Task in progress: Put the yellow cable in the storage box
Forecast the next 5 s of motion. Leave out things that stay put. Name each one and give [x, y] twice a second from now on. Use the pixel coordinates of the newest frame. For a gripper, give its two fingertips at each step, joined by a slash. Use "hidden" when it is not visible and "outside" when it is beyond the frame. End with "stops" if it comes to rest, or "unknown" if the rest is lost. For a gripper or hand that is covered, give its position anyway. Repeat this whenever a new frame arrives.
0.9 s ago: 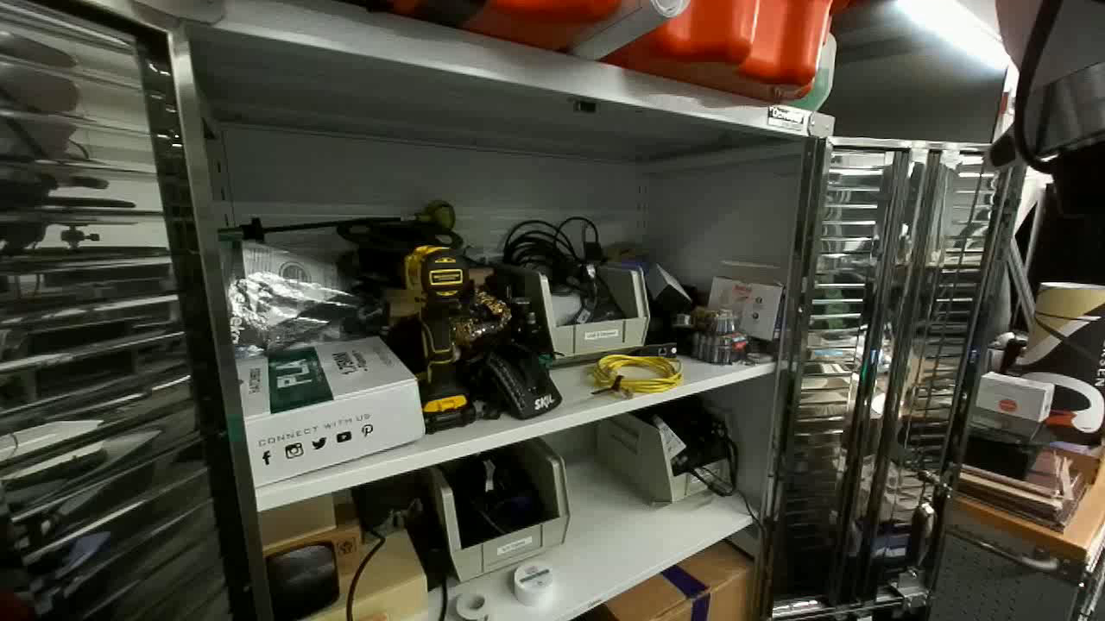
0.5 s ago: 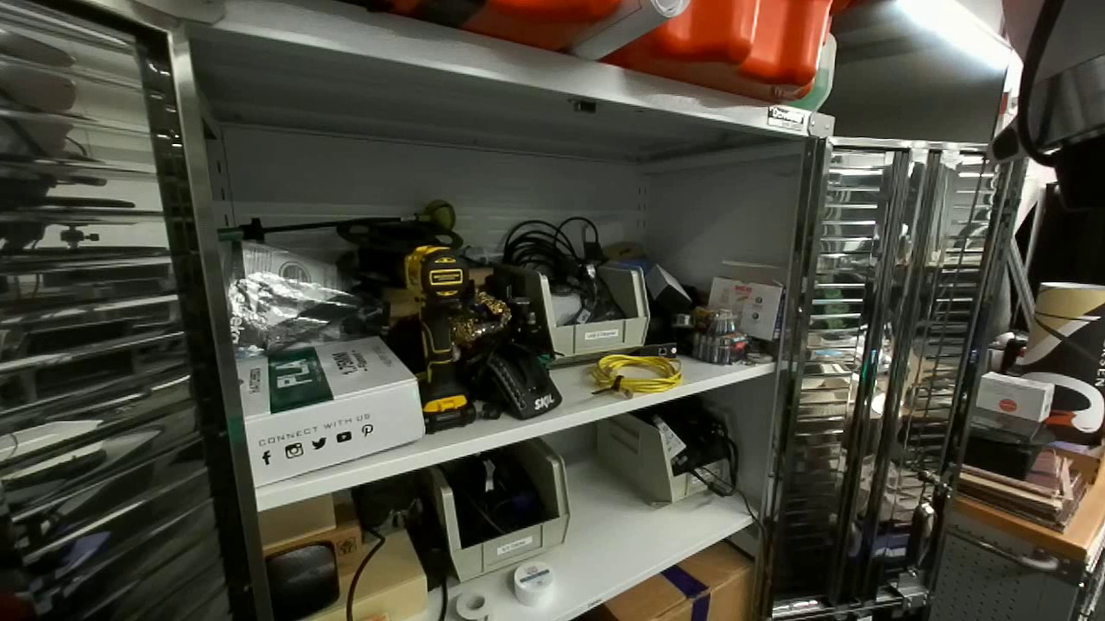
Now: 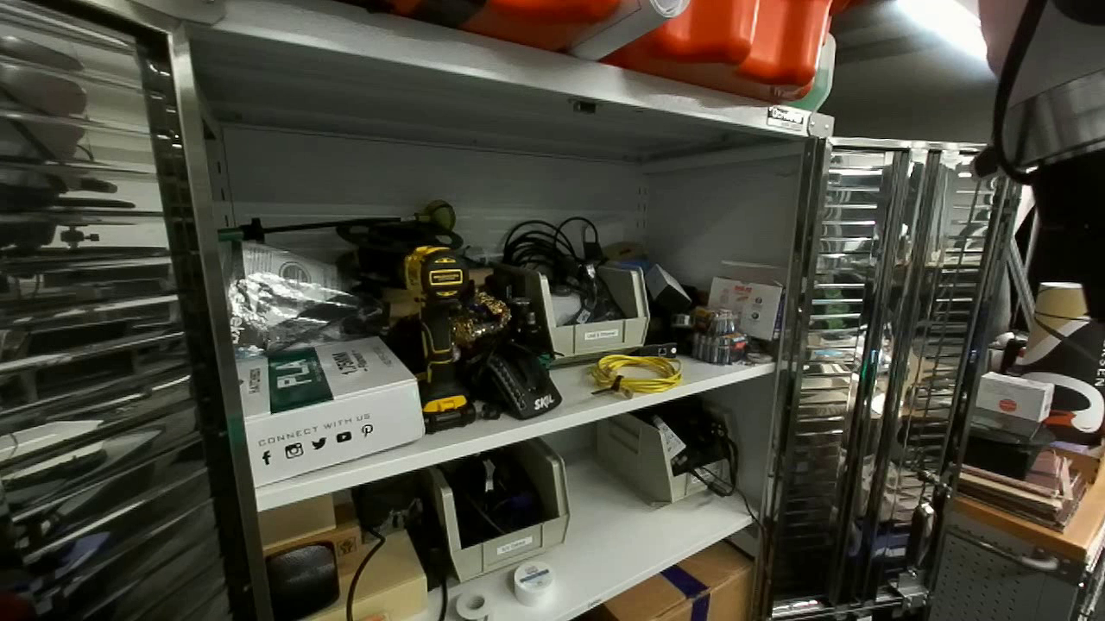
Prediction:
coiled yellow cable: [635, 374] [635, 374] [635, 374] [635, 374] [637, 377] [639, 379] [641, 381] [654, 358] [668, 334] [631, 285] [599, 256]
gripper: outside [967, 401]/[925, 424] [837, 408]/[773, 414] [743, 387]/[683, 379] [704, 383]/[648, 372] [690, 392]/[644, 383] [687, 395]/[672, 393] [706, 402]/[699, 401] [718, 361]/[711, 359] [662, 310]/[657, 306] [631, 276]/[626, 272]

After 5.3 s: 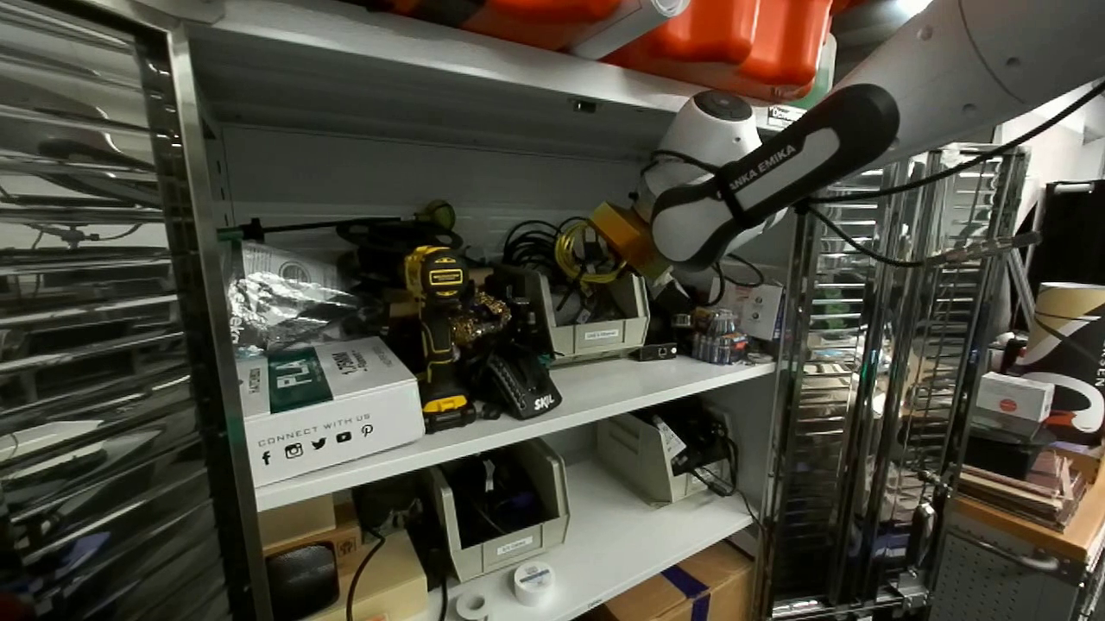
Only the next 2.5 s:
coiled yellow cable: [589, 252] [577, 270] [580, 291] stops
gripper: [620, 276]/[616, 272] [608, 286]/[604, 282] [615, 306]/[590, 288] [638, 312]/[596, 286] [753, 328]/[692, 314] [916, 298]/[843, 290]

